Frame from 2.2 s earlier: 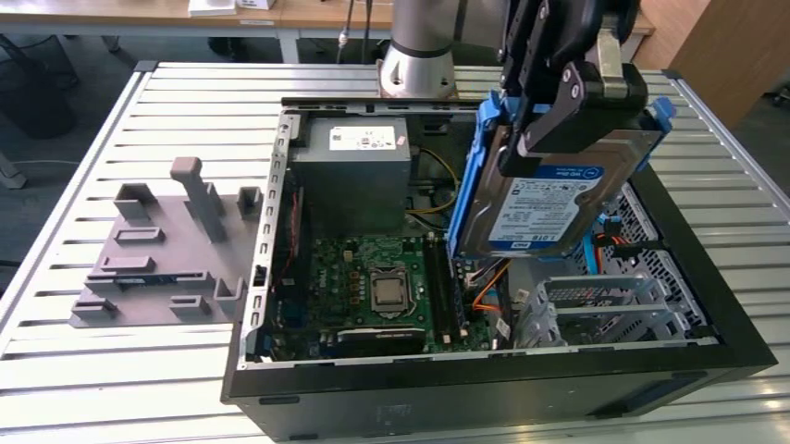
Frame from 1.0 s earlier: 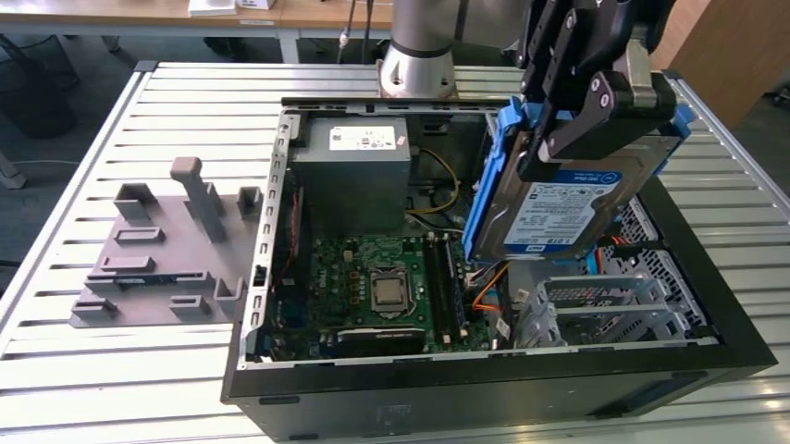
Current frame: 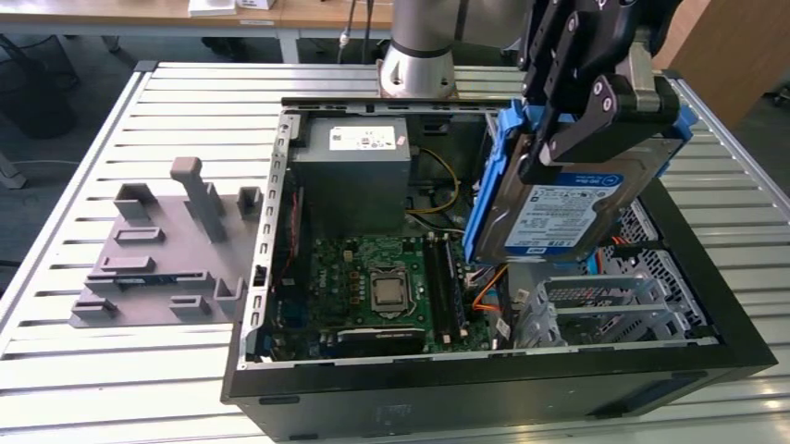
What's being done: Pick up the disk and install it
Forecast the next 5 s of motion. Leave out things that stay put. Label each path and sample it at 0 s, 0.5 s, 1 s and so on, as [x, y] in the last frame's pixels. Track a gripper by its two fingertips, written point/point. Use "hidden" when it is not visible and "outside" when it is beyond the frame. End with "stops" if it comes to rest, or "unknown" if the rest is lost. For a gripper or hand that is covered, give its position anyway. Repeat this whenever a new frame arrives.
hard disk in blue caddy: [568, 189] [573, 193] [578, 198] [588, 203] [596, 208] [604, 211] [612, 215] [616, 216] [619, 217] [623, 217] [635, 216]
gripper: [525, 148]/[534, 178] [528, 154]/[537, 184] [536, 157]/[546, 187] [547, 160]/[557, 190] [553, 168]/[564, 198] [560, 172]/[571, 203] [569, 175]/[581, 206] [573, 176]/[585, 207] [573, 176]/[585, 207] [582, 176]/[594, 207] [594, 176]/[608, 207]

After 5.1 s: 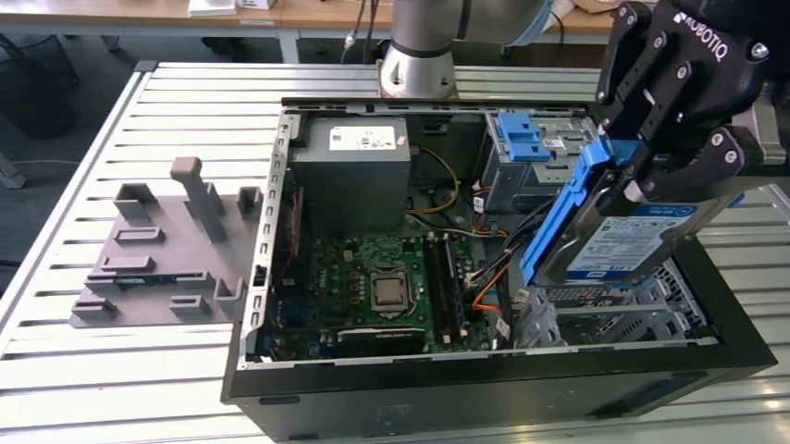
hard disk in blue caddy: [637, 216] [642, 216] [646, 217] [649, 219] [652, 222] [655, 224] [660, 226] [662, 228] [663, 229] stops
gripper: [597, 177]/[610, 207] [605, 177]/[619, 207] [606, 177]/[620, 208] [609, 180]/[624, 211] [613, 184]/[628, 215] [619, 186]/[634, 217] [624, 188]/[639, 219] [625, 190]/[640, 220] [626, 191]/[641, 221] stops

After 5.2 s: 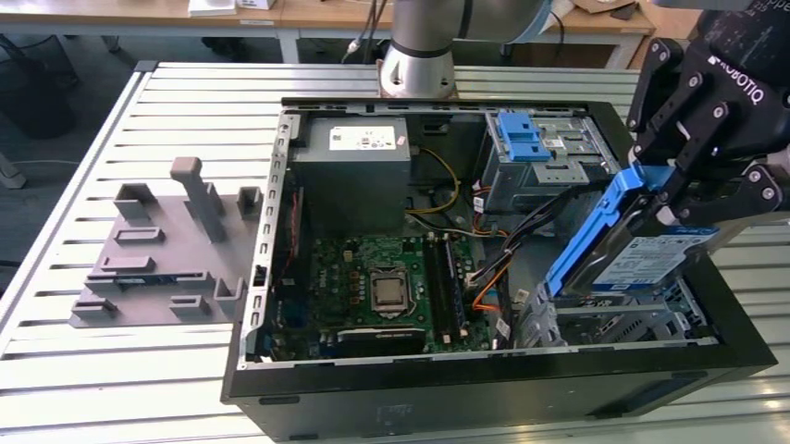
hard disk in blue caddy: [663, 236] [662, 238] [660, 241] [659, 244] [658, 247] [656, 249] [654, 252] [652, 254] [651, 256] [649, 258] [646, 261]
gripper: [627, 197]/[642, 227] [626, 200]/[640, 230] [625, 203]/[639, 233] [624, 205]/[638, 235] [622, 207]/[637, 237] [621, 209]/[635, 239] [619, 212]/[633, 242] [617, 215]/[631, 245] [615, 218]/[628, 247] [613, 220]/[626, 250] [611, 223]/[624, 253]

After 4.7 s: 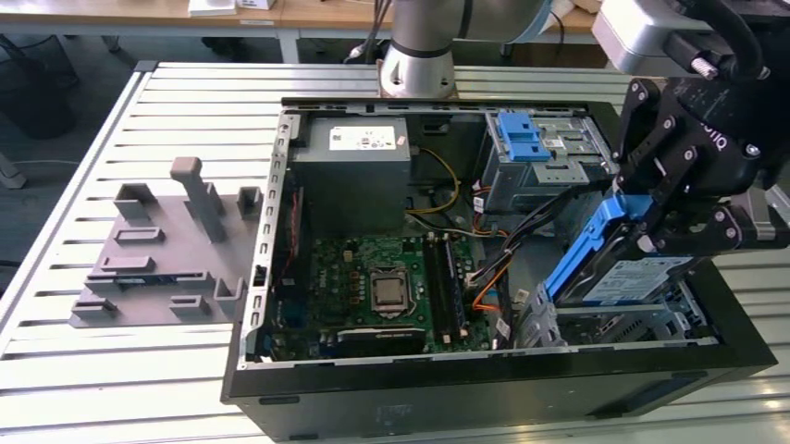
hard disk in blue caddy: [648, 259] [645, 262] [642, 265] [640, 267] [638, 269] [636, 272] [634, 274] [633, 276] [631, 279] stops
gripper: [612, 222]/[625, 251] [610, 225]/[623, 254] [608, 227]/[621, 257] [606, 230]/[618, 259] [604, 233]/[616, 262] [602, 235]/[614, 264] [600, 238]/[612, 267] [598, 241]/[610, 270] [596, 243]/[608, 272] stops

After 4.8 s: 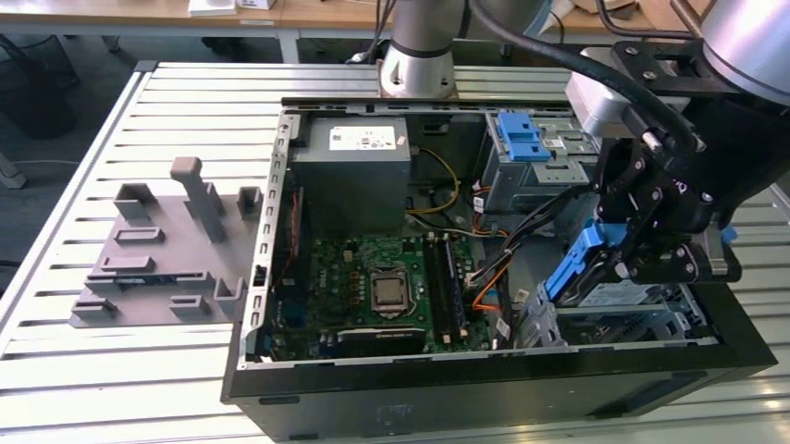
hard disk in blue caddy: [628, 281] [626, 283] [625, 286] [622, 288] [620, 291] [618, 293] [617, 294] [615, 296] stops
gripper: [594, 246]/[606, 275] [593, 248]/[604, 277] [591, 251]/[602, 279] [589, 254]/[600, 282] [587, 256]/[598, 284] [585, 259]/[596, 287] [583, 261]/[594, 289] [582, 264]/[592, 291] [580, 266]/[590, 293] stops

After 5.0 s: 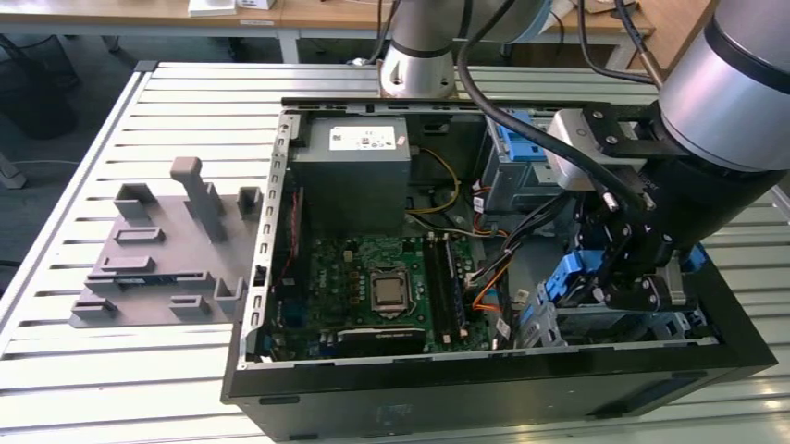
hard disk in blue caddy: [611, 301] [604, 312] [600, 319] stops
gripper: [578, 270]/[587, 297] [577, 269]/[587, 297] [576, 266]/[589, 301] [577, 268]/[587, 299] [580, 279]/[583, 288] [582, 283]/[582, 284] [581, 284]/[581, 285] [581, 284]/[581, 285] [583, 284]/[583, 285] [593, 284]/[594, 284] [596, 283]/[596, 284]

